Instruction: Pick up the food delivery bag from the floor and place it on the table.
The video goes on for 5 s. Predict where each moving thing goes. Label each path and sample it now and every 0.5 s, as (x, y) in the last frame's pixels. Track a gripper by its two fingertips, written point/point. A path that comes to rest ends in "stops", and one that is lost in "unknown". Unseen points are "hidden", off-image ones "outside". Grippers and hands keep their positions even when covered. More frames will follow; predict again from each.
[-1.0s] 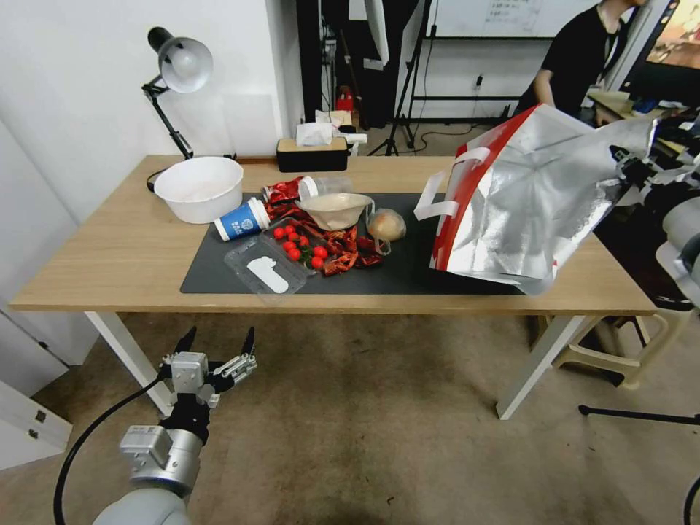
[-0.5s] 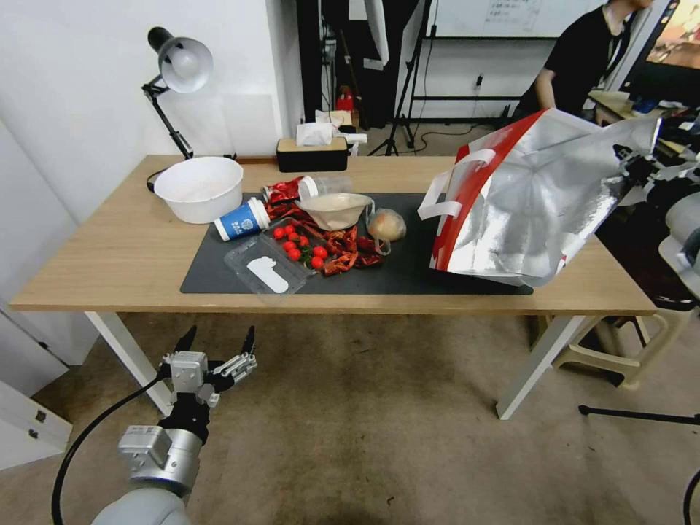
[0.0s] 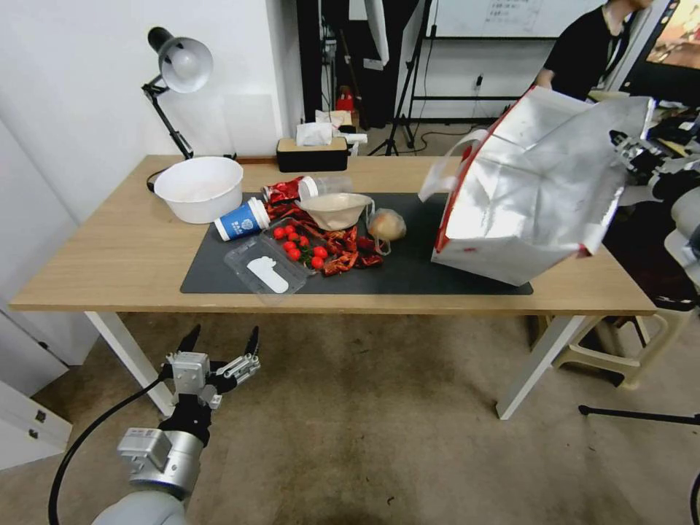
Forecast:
white and red food delivery bag: (532, 188) (518, 188) stops
robot's left gripper: (203, 326)/(258, 327) (200, 325)/(256, 326) (198, 322)/(254, 323) (196, 322)/(253, 322) (196, 320)/(253, 320) (193, 318)/(250, 318) (184, 317)/(243, 314) stops
robot's right gripper: (635, 145)/(615, 131) (645, 155)/(605, 127) (641, 156)/(600, 129) (635, 159)/(594, 133) (629, 157)/(587, 132) (603, 140)/(546, 135) (601, 165)/(531, 170) (615, 238)/(534, 239) (604, 258)/(524, 258) (580, 276)/(506, 275) (550, 295)/(483, 292)

